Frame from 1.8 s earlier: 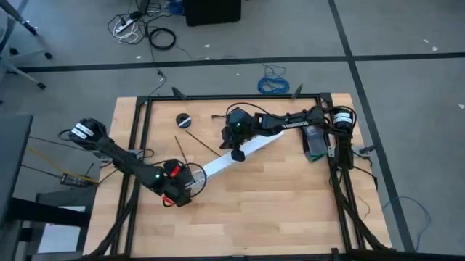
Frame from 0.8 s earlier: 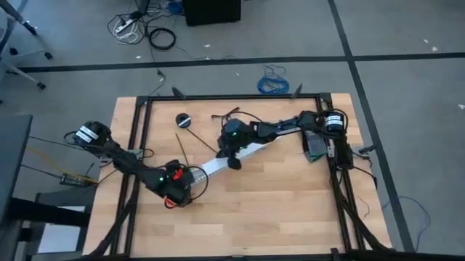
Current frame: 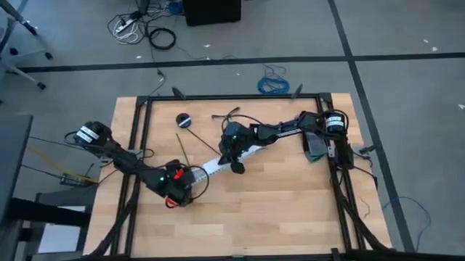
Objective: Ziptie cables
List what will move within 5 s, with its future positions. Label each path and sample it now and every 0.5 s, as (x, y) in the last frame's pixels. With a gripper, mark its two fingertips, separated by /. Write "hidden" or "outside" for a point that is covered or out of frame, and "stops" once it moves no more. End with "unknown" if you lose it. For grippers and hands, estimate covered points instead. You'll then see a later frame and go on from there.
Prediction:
white slotted cable duct: (232, 158) (232, 158) (230, 157) (230, 155) (230, 153) (232, 146) (238, 159) (237, 153) (237, 149) (237, 156) (234, 177)
black zip tie: (206, 144) (206, 144) (206, 144) (204, 144) (203, 144) (206, 138) (215, 144) (212, 145) (211, 142) (215, 143) (223, 156)
left gripper: (190, 188)/(185, 178) (190, 188)/(185, 178) (193, 185)/(187, 175) (193, 185)/(187, 175) (195, 184)/(188, 175) (203, 178)/(195, 170) (203, 182)/(197, 173) (205, 186)/(198, 177) (207, 183)/(200, 175) (201, 181)/(196, 172) (194, 179)/(194, 170)
right gripper: (218, 164)/(220, 160) (212, 165)/(214, 162) (214, 158)/(216, 156) (214, 162)/(215, 160) (211, 165)/(214, 162) (207, 162)/(209, 159) (232, 163)/(234, 160) (238, 152)/(239, 150) (237, 146)/(239, 144) (240, 147)/(242, 145) (254, 143)/(255, 141)

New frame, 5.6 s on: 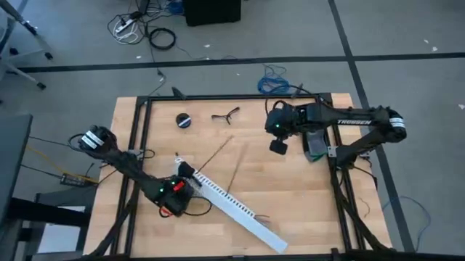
white slotted cable duct: (230, 204) (238, 197) (245, 190) (251, 184) (252, 179) (255, 180) stops
black zip tie: (235, 174) (234, 170) (234, 165) (233, 161) (233, 157) (235, 157) stops
left gripper: (185, 176)/(193, 168) (192, 182)/(196, 173) (199, 188)/(200, 178) (205, 192)/(204, 181) (206, 190)/(205, 179) (209, 191)/(207, 180) (211, 193)/(210, 182) (213, 193)/(211, 182) stops
right gripper: (273, 136)/(275, 133) (267, 147)/(268, 143) (260, 158)/(262, 153) (251, 169)/(254, 163) (234, 183)/(236, 175) (228, 185)/(228, 177) (232, 184)/(232, 181) (232, 184)/(232, 181) (232, 187)/(232, 183) (232, 191)/(233, 187) (225, 189)/(227, 186)

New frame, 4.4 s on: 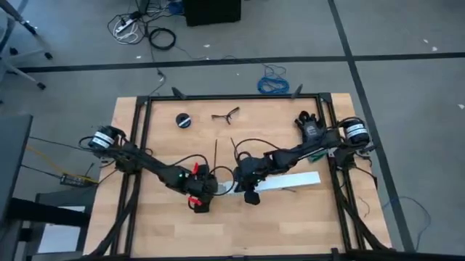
white slotted cable duct: (259, 183) (258, 182) (257, 183) (255, 180) (253, 179) (250, 180) (248, 180) (248, 179) (248, 179) (246, 176) (245, 174)
black zip tie: (238, 160) (237, 160) (236, 161) (234, 159) (233, 159) (233, 158) (232, 158) (232, 158) (232, 158) (231, 155) (230, 153)
right gripper: (234, 191)/(235, 188) (227, 190)/(228, 186) (232, 189)/(232, 185) (227, 186)/(229, 183) (226, 185)/(228, 182) (227, 186)/(228, 183) (227, 187)/(228, 183) (227, 187)/(228, 183) (227, 186)/(228, 183) stops

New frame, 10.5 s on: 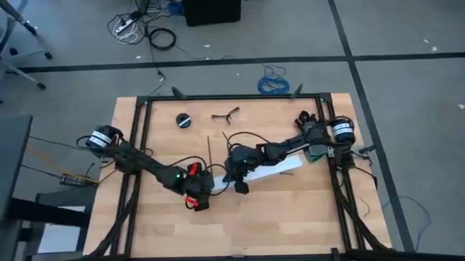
white slotted cable duct: (246, 175) (245, 174) (245, 174) (240, 177) (239, 178) (236, 178) stops
left gripper: (212, 188)/(209, 178) (213, 188)/(210, 178) (213, 188)/(210, 178) (214, 190)/(211, 180) (214, 190)/(211, 180) (213, 191)/(210, 181) (214, 189)/(211, 179) (213, 190)/(210, 180) (213, 190)/(210, 180) (206, 194)/(202, 177) (195, 196)/(190, 179)

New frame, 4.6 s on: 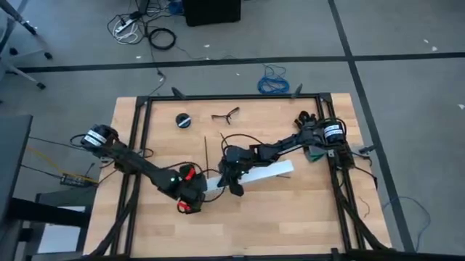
left gripper: (204, 195)/(200, 176) (195, 195)/(191, 180) (195, 193)/(192, 183) (195, 193)/(192, 183) (195, 193)/(193, 183) (195, 193)/(193, 183) (196, 193)/(193, 183) (196, 193)/(193, 183) (195, 193)/(192, 183) (193, 194)/(190, 182) (190, 196)/(186, 180)

